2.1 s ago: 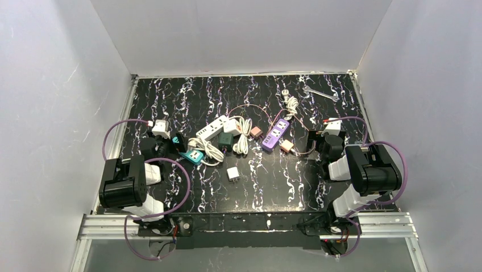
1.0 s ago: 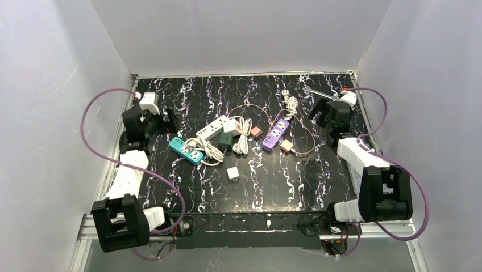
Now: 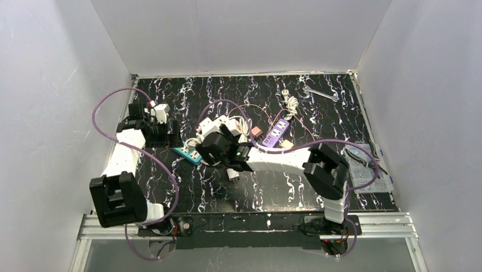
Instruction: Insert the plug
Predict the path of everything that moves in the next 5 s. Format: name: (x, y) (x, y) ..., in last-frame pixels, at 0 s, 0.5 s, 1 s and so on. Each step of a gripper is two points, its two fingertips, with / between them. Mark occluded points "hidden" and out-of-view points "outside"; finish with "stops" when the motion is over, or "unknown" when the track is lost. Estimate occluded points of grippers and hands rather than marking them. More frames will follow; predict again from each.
teal power strip: (186, 151) (187, 152) (193, 156) (194, 163) (194, 167) (195, 167) (192, 169) stops
bundled white cord of teal strip: (206, 151) (206, 151) (211, 158) (211, 167) (220, 168) (220, 167) (216, 159) (213, 154) (213, 153) stops
left gripper: (178, 146)/(177, 125) (175, 145)/(175, 124) (173, 144)/(173, 124) (175, 145)/(176, 125) (181, 148)/(186, 129) (180, 145)/(188, 131) (179, 153)/(188, 138) (177, 158)/(186, 143) (173, 158)/(182, 142) (166, 167)/(175, 153) (173, 174)/(182, 161)
right gripper: (206, 162)/(198, 148) (203, 157)/(195, 144) (208, 158)/(206, 148) (207, 169)/(208, 160) (213, 171)/(214, 161) (213, 167)/(215, 158) (209, 157)/(211, 149) (218, 154)/(220, 144) (250, 163)/(250, 146) (230, 177)/(227, 161) (226, 181)/(221, 164)

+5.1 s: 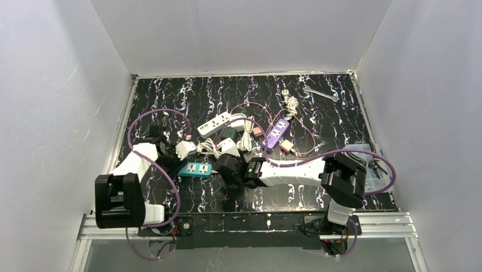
teal power strip: (192, 170) (204, 171) stops
dark green cube plug adapter: (229, 136) (229, 136) (229, 136) (229, 136) (229, 136) (229, 136) hidden (217, 132) (210, 150) (210, 149) (218, 138)
left gripper: (174, 175)/(183, 162) (183, 179)/(190, 164) (176, 159)/(188, 142) (176, 148)/(183, 129) (177, 148)/(182, 129) (178, 148)/(184, 132) (179, 149)/(190, 138) (183, 157)/(194, 142) (185, 173)/(190, 140) (183, 177)/(193, 141) (203, 168)/(198, 143)
right gripper: (226, 181)/(221, 164) (241, 176)/(237, 159) (224, 133)/(234, 128) (221, 139)/(236, 135) (222, 141)/(236, 135) (222, 137)/(233, 132) (219, 130)/(227, 120) (218, 139)/(222, 123) (212, 157)/(215, 140) (210, 158)/(216, 140) (216, 151)/(226, 131)

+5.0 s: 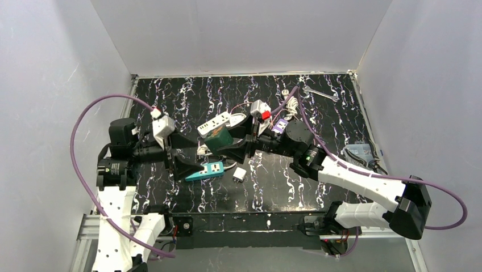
dark green cube plug adapter: (218, 138) (210, 138) (208, 137) (209, 144) (209, 152) (210, 155) (218, 162) hidden hidden hidden (227, 152)
left gripper: (203, 168)/(198, 143) (206, 154)/(198, 133) (203, 149)/(199, 134) (204, 156)/(200, 138) (205, 166)/(201, 146) (205, 166)/(202, 146) (201, 163)/(199, 141) (182, 163)/(193, 147) (178, 160)/(189, 144) (180, 163)/(191, 148) (179, 177)/(191, 161)
right gripper: (216, 151)/(226, 131) (209, 151)/(220, 131) (208, 150)/(218, 131) (210, 156)/(218, 133) (208, 160)/(212, 142) (211, 162)/(215, 146) (220, 168)/(221, 153) (223, 171)/(225, 157) (214, 176)/(223, 164) (213, 174)/(224, 163) (226, 162)/(230, 146)

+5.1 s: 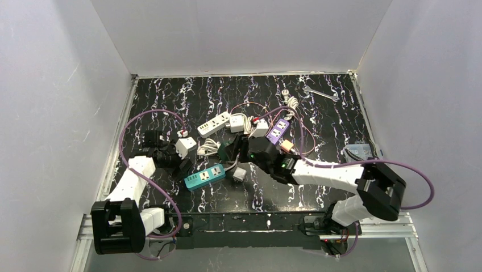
dark green cube plug adapter: (227, 152) (219, 162) (216, 167) (217, 170) (216, 170) stops
left gripper: (178, 179)/(191, 162) (178, 164)/(189, 146) (177, 162)/(188, 144) (177, 166)/(188, 147) stops
right gripper: (228, 160)/(230, 144) (223, 167)/(223, 154) (219, 172)/(220, 159) (216, 176)/(219, 162) (214, 176)/(218, 162) (212, 176)/(217, 162) (211, 176)/(218, 164) stops

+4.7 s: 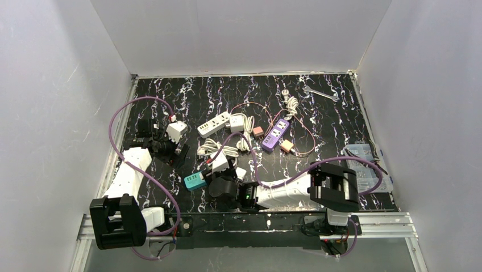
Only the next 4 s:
left gripper: (178, 167)/(188, 148) (178, 167)/(188, 148) (178, 166)/(188, 148) (177, 163)/(187, 144) (177, 153)/(184, 132) (173, 154)/(180, 134) (175, 153)/(182, 133) stops
right gripper: (207, 177)/(218, 165) (208, 177)/(219, 166) (206, 176)/(218, 165) (206, 176)/(219, 165) (203, 176)/(229, 158) (227, 155)/(229, 136) (229, 152)/(225, 135) (224, 152)/(219, 138) (219, 151)/(214, 138)

